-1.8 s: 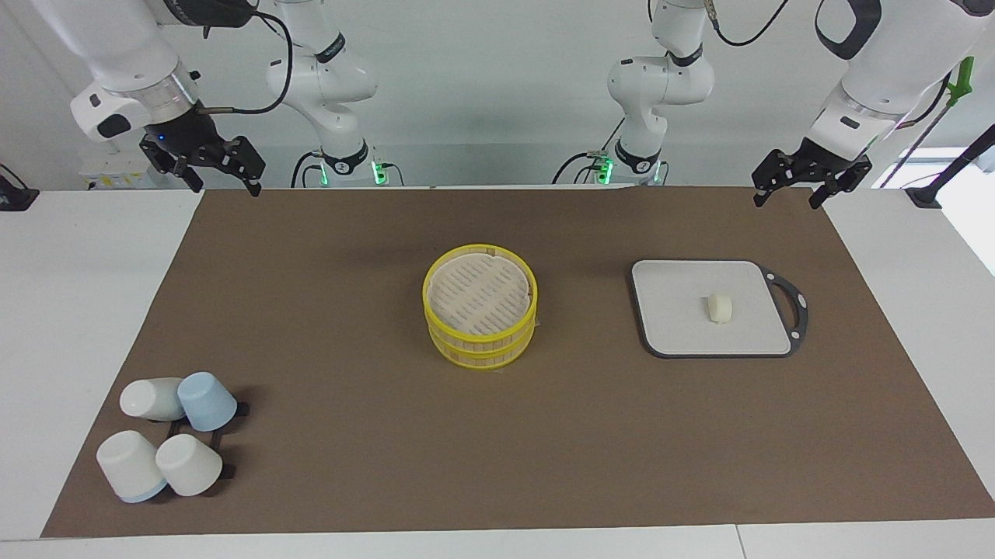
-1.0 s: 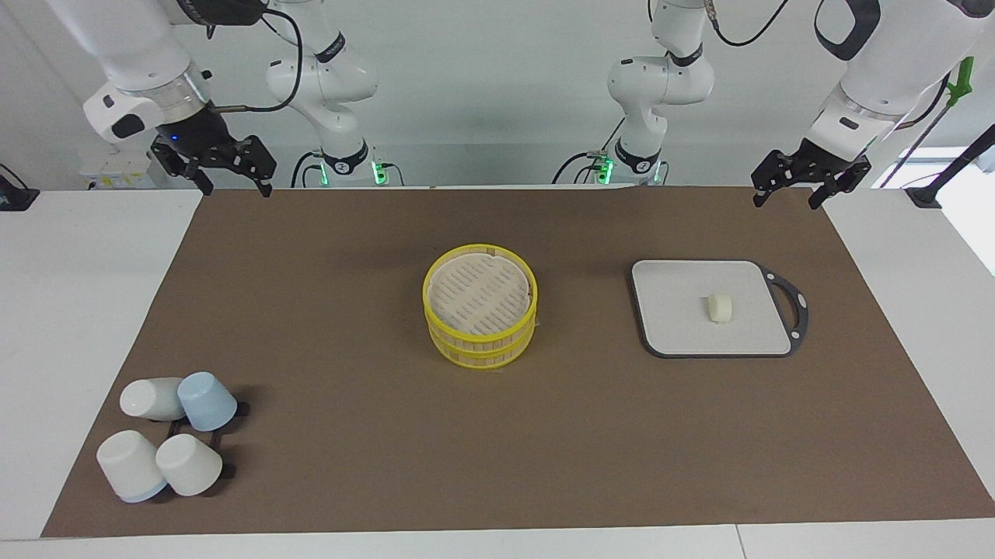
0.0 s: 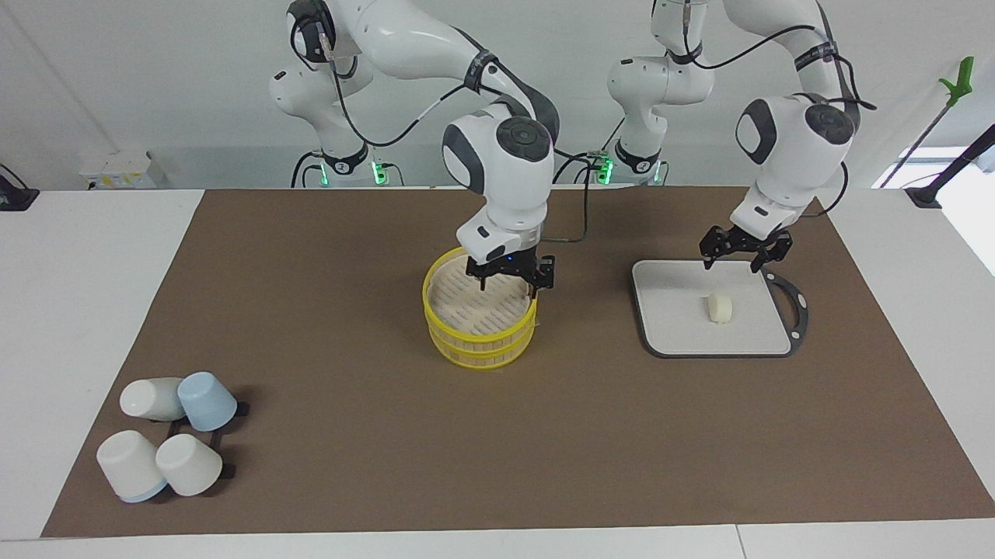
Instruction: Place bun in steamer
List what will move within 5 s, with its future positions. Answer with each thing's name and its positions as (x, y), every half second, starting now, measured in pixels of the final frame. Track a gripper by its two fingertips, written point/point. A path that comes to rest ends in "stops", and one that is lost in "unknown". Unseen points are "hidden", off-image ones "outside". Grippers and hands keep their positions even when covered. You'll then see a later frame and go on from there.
white bun: (720, 307) (720, 307) (720, 307) (720, 309) (728, 305) (698, 303) (590, 300) (505, 306) (494, 319) stops
yellow-rimmed woven steamer lid: (480, 293) (480, 293) (480, 293) (480, 293) (479, 293) (394, 301) (313, 310) (269, 316) (267, 317) (284, 317) (394, 315)
robot's left gripper: (709, 268)/(752, 271) (697, 310)/(738, 314) (699, 311)/(738, 315) (709, 311)/(723, 313) (716, 309)/(728, 310) (690, 304)/(704, 304) (560, 303)/(572, 301) (487, 317)/(499, 317) (475, 322)/(504, 319) (492, 314)/(535, 308) (677, 264)/(723, 261)
robot's right gripper: (485, 289)/(531, 297) (513, 290)/(559, 296) (517, 288)/(558, 290) (521, 297)/(546, 297) (531, 298)/(535, 298) (468, 299)/(472, 299) (367, 298)/(371, 298) (329, 305)/(333, 305) (332, 305)/(337, 304) (333, 306)/(337, 306) (463, 304)/(468, 304)

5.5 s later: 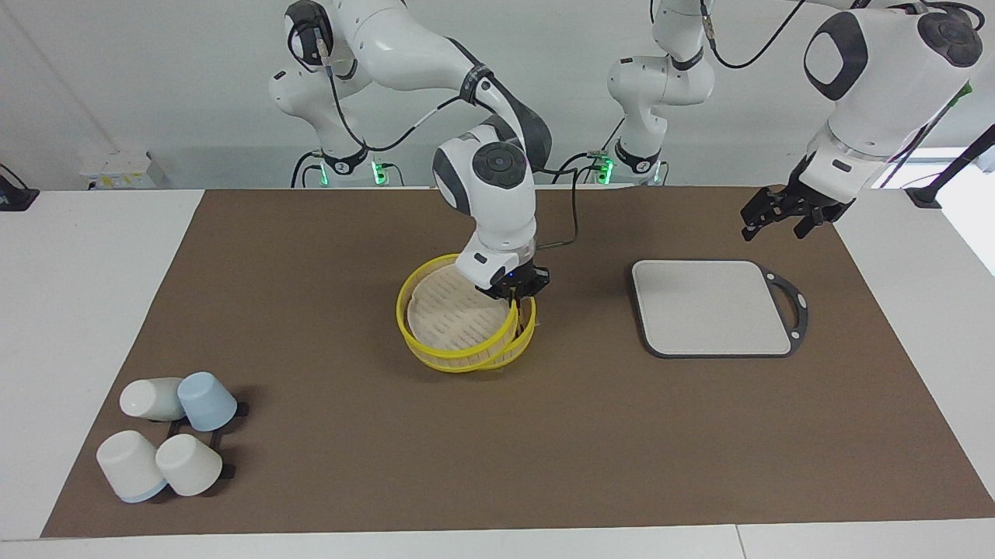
yellow-rimmed woven steamer lid: (457, 312) (486, 292) stops
robot's left gripper: (749, 237)/(797, 235) (749, 214)/(798, 212) (761, 201)/(810, 200) (756, 202)/(806, 202) (759, 206)/(810, 206) (762, 207)/(813, 207) (759, 208)/(811, 208) (755, 207)/(806, 206) stops
robot's right gripper: (512, 306)/(516, 305) (538, 296)/(542, 296) (532, 299)/(536, 299) (532, 299)/(536, 299) (515, 302)/(544, 302) (342, 296)/(395, 298) (244, 243)/(298, 244) (215, 226)/(271, 227) (211, 223)/(267, 224) (186, 221)/(241, 224) (176, 221)/(231, 225)

